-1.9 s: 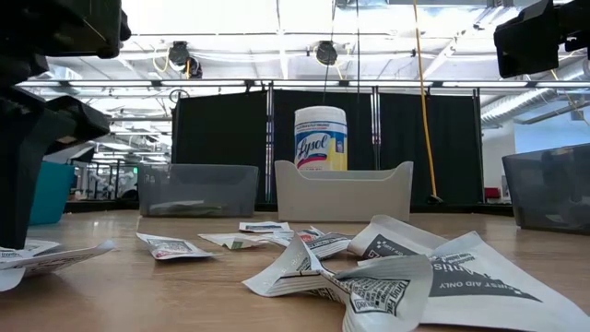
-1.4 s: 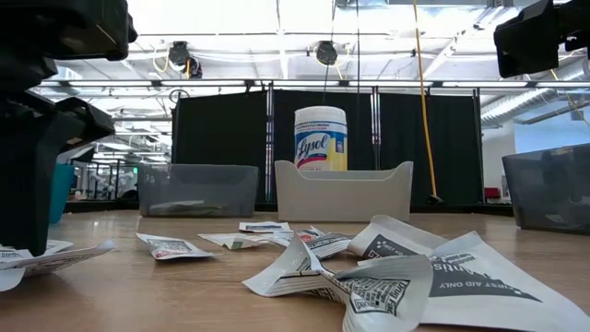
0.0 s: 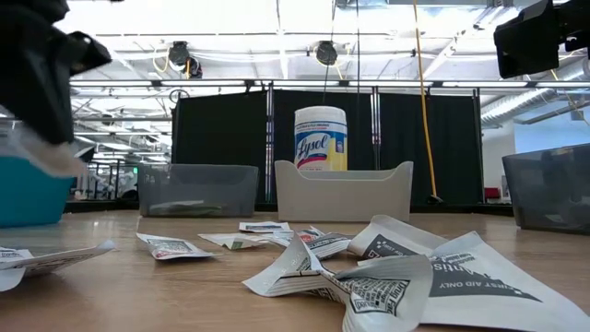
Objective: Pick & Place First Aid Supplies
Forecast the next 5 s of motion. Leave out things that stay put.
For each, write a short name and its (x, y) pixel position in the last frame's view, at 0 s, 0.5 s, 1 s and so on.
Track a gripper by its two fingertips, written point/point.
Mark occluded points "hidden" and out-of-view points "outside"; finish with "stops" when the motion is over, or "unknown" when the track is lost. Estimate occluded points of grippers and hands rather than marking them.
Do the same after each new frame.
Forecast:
white first aid packet: (48, 153) (21, 118) hidden hidden hidden hidden hidden hidden hidden hidden hidden
robot's left gripper: (69, 146)/(68, 146) (41, 111)/(40, 111) outside outside outside (12, 124)/outside (126, 61)/(99, 37) (120, 169)/(59, 145) (95, 194)/outside (90, 203)/outside (73, 284)/outside

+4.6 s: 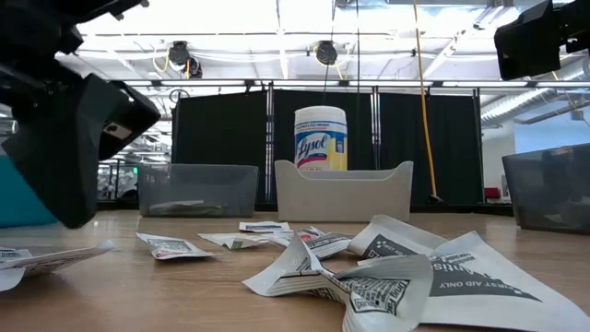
white packet with black drug facts text: (44, 260) (52, 271) (115, 247) (41, 243) (41, 243) (41, 243) (45, 240) (50, 240) stops
white packet with red and black print: (173, 247) (173, 247) (160, 246) (134, 242) stops
robot's left gripper: (87, 213)/outside (76, 287)/outside (126, 255)/(72, 267) (101, 210)/(45, 218) (74, 220)/(0, 231) (77, 234)/(10, 244) (90, 239)/(8, 256) (107, 239)/(48, 248) (105, 239)/outside (80, 237)/outside (91, 237)/(24, 254)

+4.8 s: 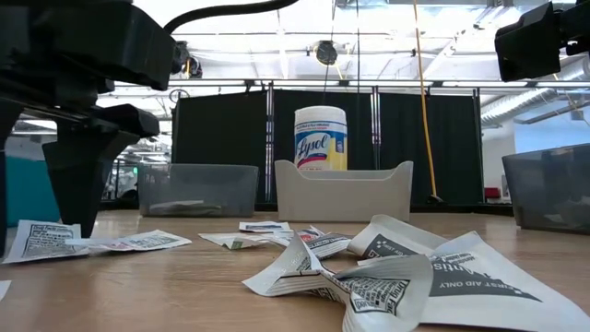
white packet with black drug facts text: (48, 242) (57, 240) (39, 228) (28, 237) hidden hidden hidden hidden hidden hidden hidden
robot's left gripper: (90, 237)/(9, 256) (90, 237)/(44, 249) (77, 241)/(59, 245) (62, 243)/(58, 244) (72, 165)/(69, 165) (38, 96)/(37, 96) outside outside outside (66, 118)/(60, 114) (200, 103)/(189, 83)

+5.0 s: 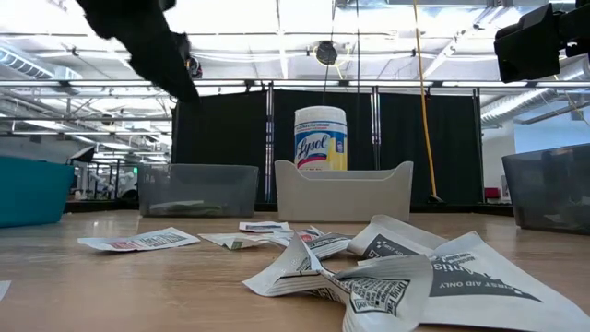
white packet with red and black print: (141, 241) (141, 241) (147, 238) (152, 236) (157, 234) (156, 233) (145, 230) (139, 234) (135, 238) stops
robot's left gripper: (200, 103)/(189, 83) (196, 193)/(174, 193) (178, 221)/(160, 224) (161, 243)/(140, 252) (163, 243)/(153, 249) (161, 242)/(154, 246) (152, 226)/(145, 228) (123, 233)/(114, 236) (154, 228)/(129, 234) (176, 228)/(177, 219) (163, 239)/(162, 240)

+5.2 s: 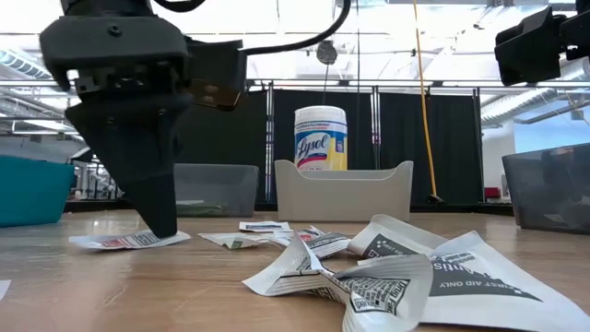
white packet with red and black print: (132, 240) (106, 244) (105, 243) (110, 243) (73, 216) (41, 149) hidden hidden hidden hidden hidden
robot's left gripper: (155, 241)/(150, 242) (131, 250)/(100, 259) (127, 261)/(104, 274) (127, 263)/(117, 269) (99, 227)/(97, 227) (60, 150)/(58, 150) (33, 103)/(31, 103) outside outside (2, 146)/outside (131, 32)/(126, 23)
robot's right gripper: (550, 46)/(493, 67) (550, 46)/(493, 67) (550, 47)/(493, 67) (550, 47)/(493, 67) (550, 47)/(493, 68) (551, 49)/(494, 70) (551, 50)/(494, 71) (551, 51)/(494, 73) (551, 51)/(494, 73) (551, 53)/(494, 75) (460, 26)/(424, 52)

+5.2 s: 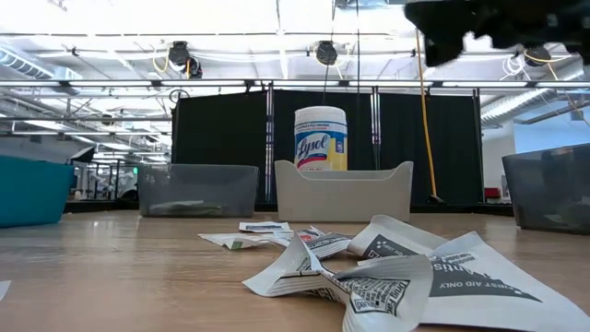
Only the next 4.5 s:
small white packet with blue label: (265, 227) (265, 227) (265, 227) (265, 227) (266, 227) (275, 227) (315, 229) (355, 230) (405, 233) (432, 236)
robot's left gripper: outside outside (174, 15)/(164, 3) (155, 9)/(145, 1) stops
robot's right gripper: outside/(401, 27) (345, 32)/(329, 49) (272, 117)/(266, 126) (247, 188)/(250, 187) (242, 208)/(249, 206) (249, 233)/(255, 229) (278, 254)/(282, 248) (337, 244)/(337, 238) (390, 245)/(384, 238) (436, 250)/(418, 243)

